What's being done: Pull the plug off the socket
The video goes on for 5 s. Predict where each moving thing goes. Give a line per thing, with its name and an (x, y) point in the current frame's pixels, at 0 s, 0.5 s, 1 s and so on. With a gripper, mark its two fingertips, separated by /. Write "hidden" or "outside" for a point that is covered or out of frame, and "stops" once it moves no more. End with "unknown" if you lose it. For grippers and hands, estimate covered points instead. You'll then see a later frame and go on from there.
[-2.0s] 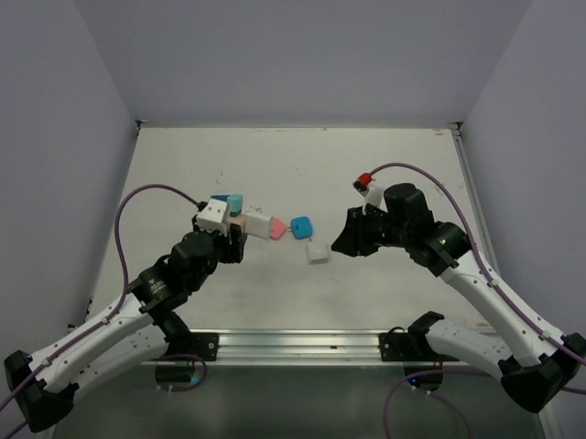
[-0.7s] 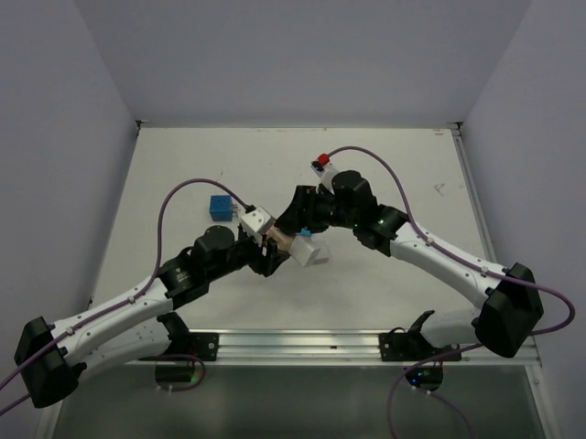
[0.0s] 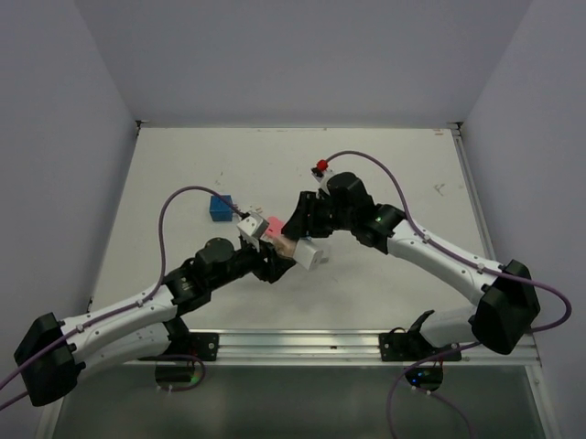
peach cube socket: (283, 247) (273, 288) (266, 269) (262, 258) (261, 258) (260, 255) (263, 247) (263, 244) (261, 243) (265, 246) (268, 249)
small teal plug: hidden (325, 156) (339, 207) (343, 233) (336, 227) (336, 227) hidden hidden hidden hidden hidden
white charger plug: (308, 255) (293, 294) (288, 275) (284, 263) (283, 263) (282, 260) (286, 250) (286, 246) (285, 245) (287, 247) (289, 248)
robot's left gripper: (281, 251)/(294, 262) (265, 290)/(278, 299) (259, 267)/(274, 275) (252, 263)/(269, 270) (252, 263)/(269, 270) (251, 261)/(268, 268) (256, 250)/(273, 257) (256, 248)/(274, 254) (254, 249)/(272, 255) (252, 239)/(275, 246) (250, 245)/(274, 249)
robot's right gripper: (285, 228)/(296, 228) (318, 151)/(330, 153) (334, 216)/(347, 218) (335, 234)/(348, 233) (328, 231)/(350, 230) (322, 211)/(341, 210) (292, 243)/(309, 238) (283, 247)/(290, 245) (281, 247)/(288, 245) (285, 250)/(292, 248) (285, 250)/(292, 249)

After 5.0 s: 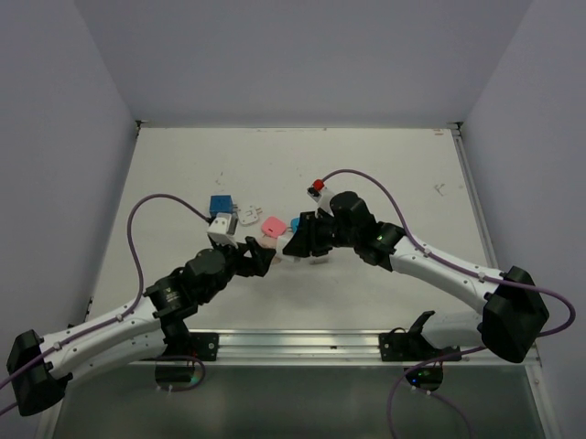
peach cube socket: (268, 249) (271, 251) (272, 252) (267, 252) (246, 251) (248, 251) (237, 253) (222, 244) (223, 234) (220, 255) (220, 255)
white charger plug: (289, 248) (291, 250) (293, 251) (305, 255) (329, 242) (351, 260) (344, 248) stops
robot's left gripper: (250, 245)/(274, 249) (260, 248)/(274, 252) (259, 247)/(275, 251) (257, 246)/(274, 251) (233, 248)/(252, 251) (233, 247)/(251, 249) (227, 253)/(245, 253) (209, 239)/(227, 236) (213, 227)/(233, 224) (204, 242)/(230, 237) (183, 206)/(216, 198)
robot's right gripper: (285, 250)/(292, 249) (286, 253)/(294, 251) (289, 254)/(297, 252) (299, 258)/(307, 255) (327, 243)/(335, 242) (348, 257)/(356, 260) (336, 244)/(353, 250) (353, 233)/(378, 240) (370, 232)/(398, 237) (372, 236)/(400, 242) (395, 225)/(428, 230)

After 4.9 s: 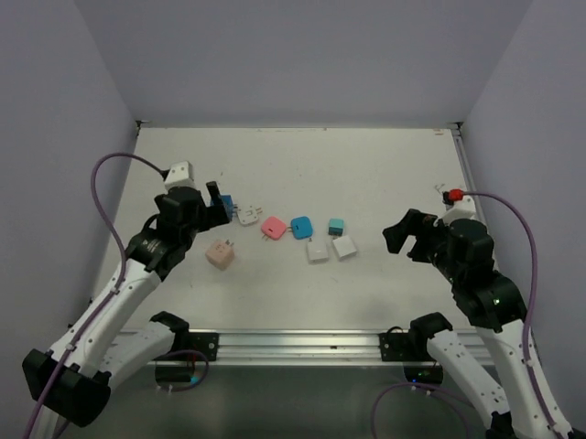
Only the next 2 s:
robot's left gripper: (191, 213)/(223, 206) (109, 193)/(149, 180) (80, 224)/(119, 209) (84, 223)/(121, 206) (90, 222)/(127, 205)
robot's right gripper: (385, 230)/(417, 234) (440, 221)/(481, 226) (456, 230)/(497, 237) (453, 226)/(495, 233) (449, 223)/(490, 229)

